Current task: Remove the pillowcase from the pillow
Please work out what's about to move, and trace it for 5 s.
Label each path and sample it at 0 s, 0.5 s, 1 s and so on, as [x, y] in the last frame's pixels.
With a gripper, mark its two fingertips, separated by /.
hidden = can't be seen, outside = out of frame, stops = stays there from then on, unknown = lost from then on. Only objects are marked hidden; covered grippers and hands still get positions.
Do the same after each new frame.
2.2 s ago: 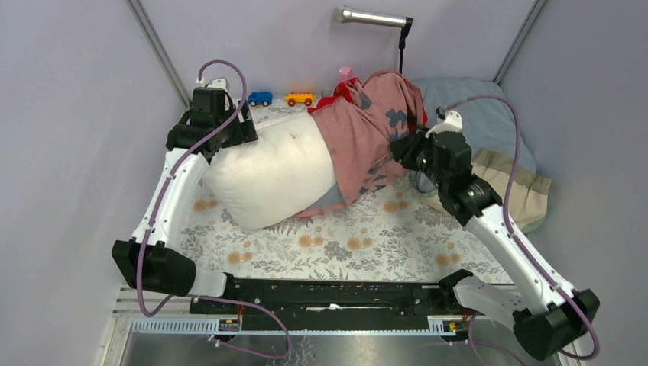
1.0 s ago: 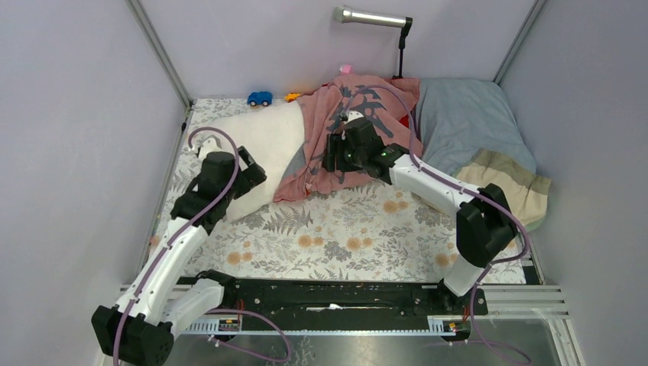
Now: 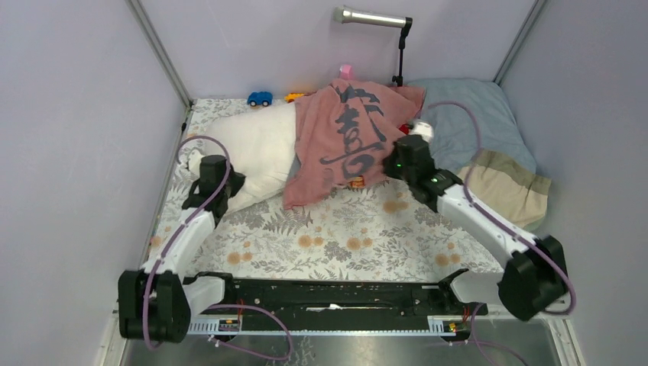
white pillow: [279, 152] [286, 164] [286, 165] [291, 165] [292, 168] [290, 175] [289, 180] [289, 179] [287, 178] [282, 176] [255, 177]
pink and red pillowcase: [348, 138] [352, 161] [355, 166] [361, 164] [364, 163] [366, 168] [368, 170] [368, 170] [367, 169] [365, 168] [345, 184]
robot's left gripper: [239, 176]/[240, 175] [223, 178]/[223, 177] [253, 180]/[275, 165] [241, 186]/[264, 169] [241, 187]/[243, 185] [213, 187]/[216, 180] [208, 160]/[226, 137] [289, 178]/[320, 180] [295, 176]/[325, 184] [297, 176]/[297, 176] [257, 179]/[257, 179]
robot's right gripper: [385, 161]/[385, 161] [393, 151]/[409, 158] [345, 169]/[372, 165] [365, 175]/[369, 174] [404, 167]/[404, 167] [410, 169]/[410, 169] [395, 170]/[395, 170] [401, 168]/[401, 168] [403, 169]/[403, 169] [401, 173]/[401, 173] [400, 177]/[400, 177]

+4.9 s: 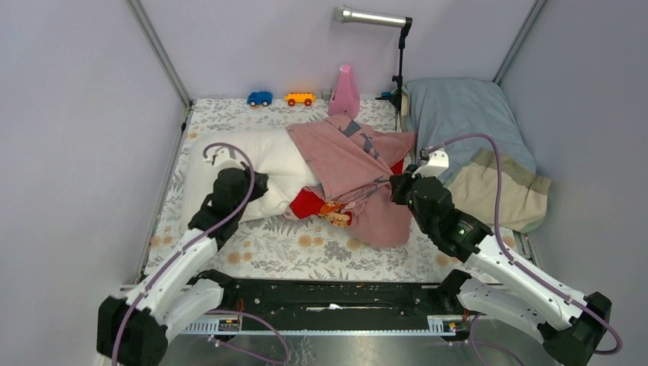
white pillow: [265, 174] [227, 186] [219, 186] [225, 182] [229, 180] [245, 179] [259, 181] [252, 193] [253, 189] [250, 197] [247, 200]
pink and red pillowcase: [353, 178] [322, 203] [314, 202] [319, 198] [324, 197] [342, 191] [370, 196] [398, 206] [396, 211] stops
robot's left gripper: [263, 175]/[263, 175] [223, 187]/[224, 186] [227, 180]/[228, 180] [236, 176]/[236, 176] [239, 174]/[239, 174] [241, 181]/[241, 180] [244, 177]/[244, 176] [213, 183]/[213, 183] [223, 179]/[245, 163] [263, 172]/[291, 163] [315, 215]/[338, 220]
robot's right gripper: [394, 176]/[394, 176] [439, 172]/[439, 172] [354, 183]/[381, 177] [328, 208]/[349, 198] [326, 200]/[340, 195] [373, 195]/[373, 195] [420, 187]/[420, 187] [467, 180]/[467, 180] [365, 188]/[395, 184] [374, 203]/[404, 203] [377, 213]/[401, 223]

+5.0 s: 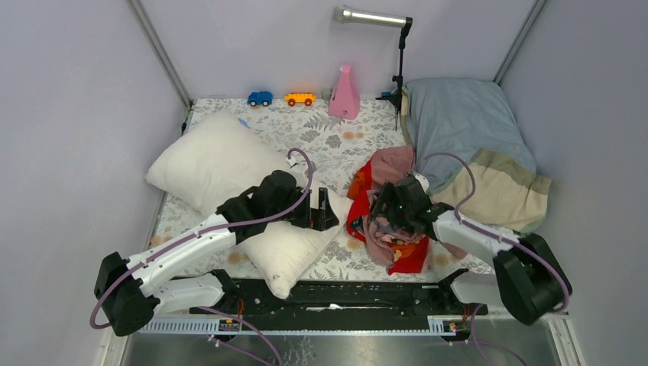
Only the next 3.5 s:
white pillow: [247, 200] [242, 187] [240, 166] [240, 162] [241, 164] [238, 162] stops
pink and red pillowcase: [391, 210] [378, 193] [377, 180] stops
robot's left gripper: [314, 216]/[338, 221] [308, 207]/[329, 205] [316, 145]/[336, 138] [294, 123]/[319, 118] [237, 174]/[266, 169] [234, 166]/[261, 163] [232, 160]/[259, 159] [232, 158]/[259, 158]
robot's right gripper: [370, 210]/[394, 221] [316, 136]/[337, 144] [350, 135]/[377, 137] [395, 149]/[423, 154] [416, 180]/[445, 183] [421, 176]/[448, 179] stops

